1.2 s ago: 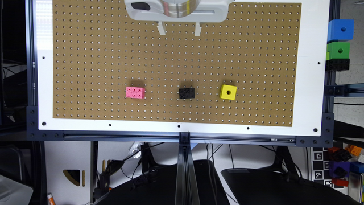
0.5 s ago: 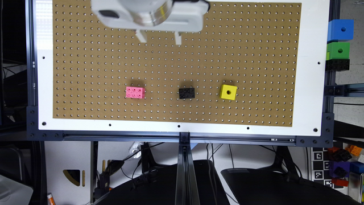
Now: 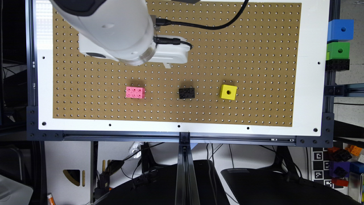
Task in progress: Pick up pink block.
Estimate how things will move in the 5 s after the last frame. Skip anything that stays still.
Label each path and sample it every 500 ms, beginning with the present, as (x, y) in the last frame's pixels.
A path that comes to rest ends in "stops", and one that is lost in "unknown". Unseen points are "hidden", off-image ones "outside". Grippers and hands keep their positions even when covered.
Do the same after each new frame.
gripper: (150, 63) (128, 71) (120, 75) (126, 77) (131, 80) (128, 93) (133, 93) (137, 94) (137, 94) (137, 94) (131, 94)

